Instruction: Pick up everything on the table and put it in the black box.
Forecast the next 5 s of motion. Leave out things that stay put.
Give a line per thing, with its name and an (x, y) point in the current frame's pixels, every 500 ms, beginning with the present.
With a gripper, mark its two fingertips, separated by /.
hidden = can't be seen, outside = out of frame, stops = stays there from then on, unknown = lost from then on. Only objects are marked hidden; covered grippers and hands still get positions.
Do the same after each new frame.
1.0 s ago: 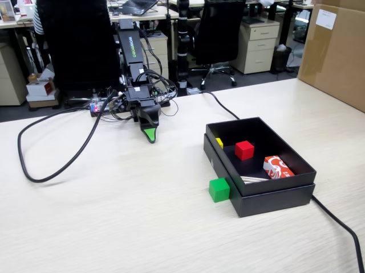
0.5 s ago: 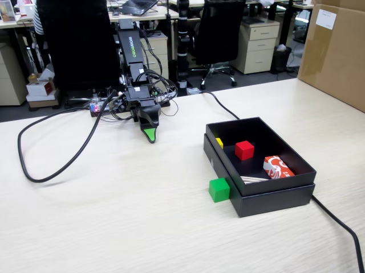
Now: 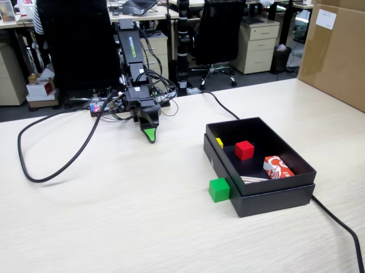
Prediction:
green cube: (220, 190) (220, 190) (220, 190) (220, 190) (220, 190) (220, 190) (220, 190) (217, 182) (223, 157) (245, 121) (241, 149)
black robot gripper: (152, 142)/(155, 127) (152, 142)/(155, 127) (156, 136)/(159, 123) (163, 126)/(167, 117) (186, 131)/(192, 126) (205, 170)/(214, 176) (211, 185)/(221, 195) (211, 181)/(218, 191) (217, 158)/(225, 166) (238, 125)/(248, 129) (234, 150)/(244, 156)

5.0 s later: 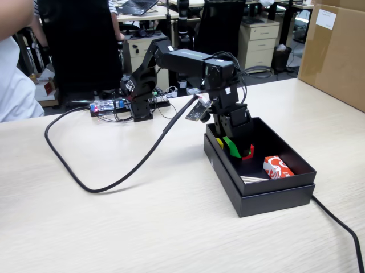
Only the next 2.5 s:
green cube: (241, 149) (242, 162) stops
black robot gripper: (234, 150)/(244, 156) (235, 161)/(258, 163) (211, 124)/(228, 114) (163, 118)/(165, 103) (151, 135)/(152, 124) (152, 141)/(154, 126)

